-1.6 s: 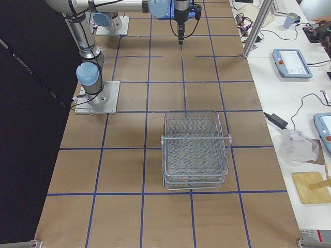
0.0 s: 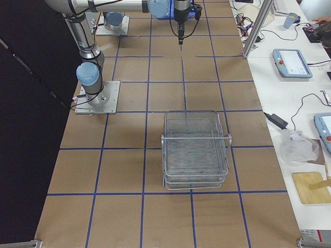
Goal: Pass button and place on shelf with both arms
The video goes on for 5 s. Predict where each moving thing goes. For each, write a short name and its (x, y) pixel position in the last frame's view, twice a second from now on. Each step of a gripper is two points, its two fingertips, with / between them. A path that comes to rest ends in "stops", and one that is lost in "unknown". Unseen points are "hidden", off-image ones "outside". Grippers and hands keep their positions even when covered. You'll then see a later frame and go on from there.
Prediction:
robot's left gripper: outside/(183, 0) (180, 4)/(181, 9) (176, 7)/(177, 13) (175, 10)/(175, 14) (179, 8)/(179, 11) outside/(187, 2) (194, 2)/(190, 3) (194, 11)/(188, 12) (188, 16)/(182, 16) (187, 16)/(180, 16) (184, 16)/(177, 16)
robot's right gripper: (181, 34)/(180, 44) (181, 34)/(180, 44) (181, 34)/(180, 44) (181, 34)/(180, 44) (180, 34)/(180, 44) (180, 34)/(180, 44) (181, 30)/(181, 41) (182, 25)/(185, 38) (180, 30)/(190, 41) (175, 24)/(190, 30) (176, 19)/(192, 20)

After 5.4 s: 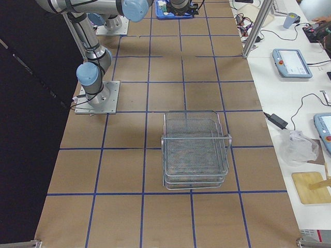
robot's left gripper: (183, 16)/(176, 16) (183, 15)/(176, 15) (183, 15)/(176, 14) (183, 14)/(176, 13) (181, 12)/(174, 12) (179, 11)/(172, 11) (179, 10)/(172, 10) (179, 10)/(172, 9) (178, 9)/(171, 8) (183, 6)/(169, 6) outside/(178, 1)
robot's right gripper: (176, 13)/(193, 15) (168, 9)/(185, 12) (167, 8)/(183, 11) (167, 6)/(184, 9) (169, 5)/(186, 8) (169, 4)/(185, 8) (168, 4)/(184, 8) (169, 4)/(183, 7) (173, 5)/(180, 7) (174, 6)/(180, 7) (180, 29)/(186, 31)

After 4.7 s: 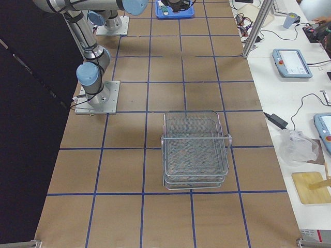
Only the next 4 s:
red push button: hidden hidden hidden (199, 114) (196, 117) (194, 120) stops
robot's left gripper: (186, 4)/(170, 4) outside outside/(182, 1) outside outside outside outside outside outside
robot's right gripper: (174, 8)/(180, 10) (187, 46)/(193, 49) (201, 96)/(207, 99) (195, 116)/(201, 119) (189, 122)/(195, 125) (185, 116)/(198, 123) (180, 90)/(194, 100) (178, 47)/(187, 56) (176, 30)/(179, 40)

